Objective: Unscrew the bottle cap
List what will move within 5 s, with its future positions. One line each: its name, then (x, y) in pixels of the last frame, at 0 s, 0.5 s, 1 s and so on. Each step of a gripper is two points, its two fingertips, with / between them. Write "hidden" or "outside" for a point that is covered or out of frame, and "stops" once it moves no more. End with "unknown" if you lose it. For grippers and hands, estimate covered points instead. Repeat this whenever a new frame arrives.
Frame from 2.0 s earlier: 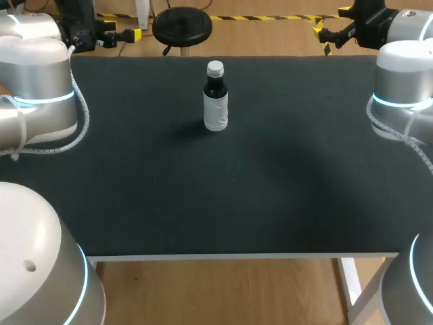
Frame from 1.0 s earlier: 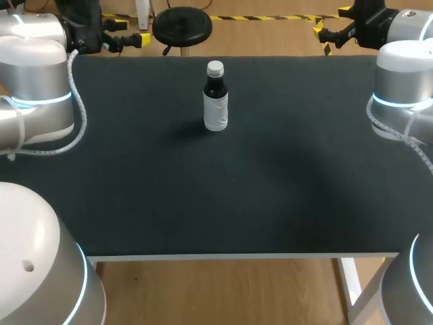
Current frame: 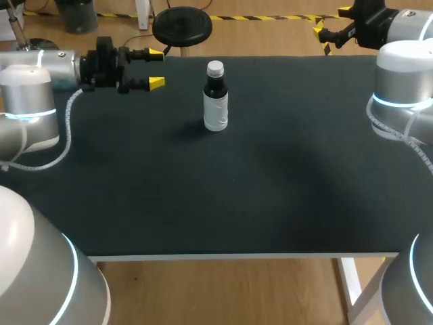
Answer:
robot's left gripper: (163, 54)/(164, 75) (186, 59)/(183, 79) (205, 63)/(199, 83) (214, 65)/(207, 85) (223, 65)/(214, 85) (228, 66)/(218, 86) (229, 68)/(221, 83) (227, 71)/(221, 80) stops

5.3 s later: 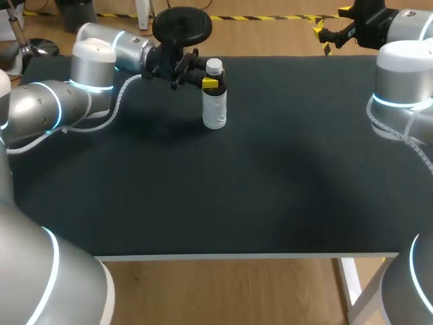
robot's right gripper: (314, 29)/(336, 12) (295, 18)/(316, 2) (250, 48)/(269, 32) (219, 65)/(238, 47) (204, 70)/(223, 52) (198, 72)/(217, 56) (198, 71)/(217, 55) (199, 69)/(217, 54) (205, 64)/(213, 57) (204, 65)/(212, 58) (205, 66)/(209, 59)

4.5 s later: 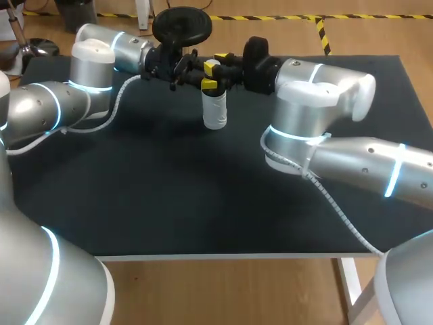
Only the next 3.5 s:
white bottle cap: (212, 66) (212, 66) (212, 66) (212, 65) (219, 58) (252, 50) (289, 64) (299, 89)
robot's right gripper: (204, 65)/(212, 58) (205, 66)/(209, 59) (206, 66)/(206, 59) (207, 67)/(204, 59) (215, 58)/(209, 51) (252, 43)/(245, 36) (291, 63)/(287, 57) (296, 93)/(294, 88)

